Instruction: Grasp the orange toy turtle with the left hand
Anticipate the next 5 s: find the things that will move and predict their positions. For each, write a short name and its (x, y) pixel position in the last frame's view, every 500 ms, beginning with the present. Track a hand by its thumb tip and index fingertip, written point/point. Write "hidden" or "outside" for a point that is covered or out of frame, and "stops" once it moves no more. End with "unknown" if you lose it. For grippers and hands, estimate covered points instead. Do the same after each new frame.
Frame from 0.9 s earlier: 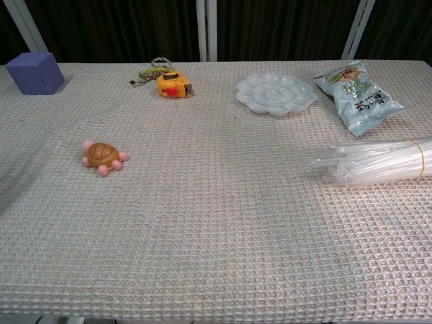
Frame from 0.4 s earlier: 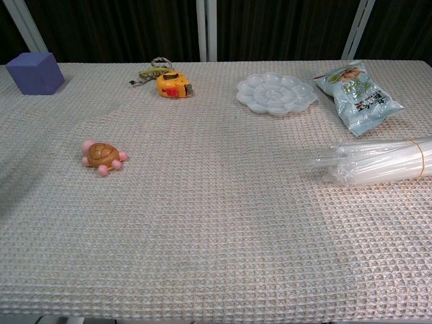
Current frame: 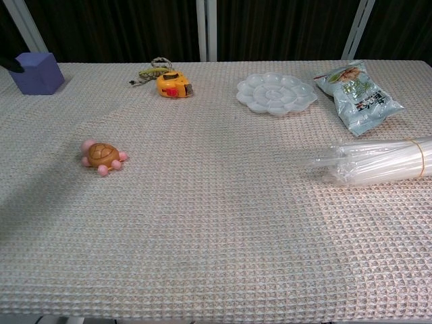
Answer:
orange toy turtle: (103, 157) (103, 157) (103, 157) (94, 160) (92, 162) (94, 163) (84, 160) (82, 159) (80, 168) (77, 174) (83, 179)
left robot hand: (0, 138)/(24, 71) (93, 166)/(124, 117) (99, 163)/(119, 138) (100, 163)/(101, 153) (100, 164)/(98, 155) (96, 174)/(110, 142) (96, 168)/(71, 149) (96, 167)/(63, 154) (92, 177)/(61, 163) (89, 184)/(60, 170) (85, 189)/(78, 167)

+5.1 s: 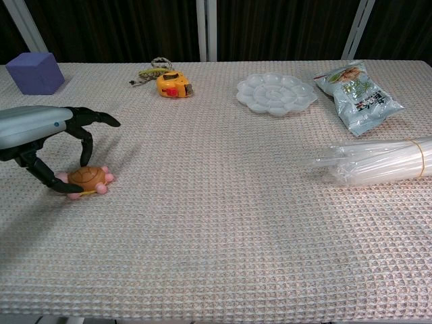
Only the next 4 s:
orange toy turtle: (85, 180) (85, 177) (86, 170) (84, 167) (86, 172) (84, 170) (82, 165) (86, 168) (88, 172)
left robot hand: (84, 190)/(83, 166) (83, 183)/(113, 127) (87, 178)/(94, 159) (89, 171)/(85, 157) (90, 178)/(93, 161) (84, 189)/(104, 146) (96, 168)/(86, 154) (87, 167)/(92, 125) (71, 163)/(97, 80)

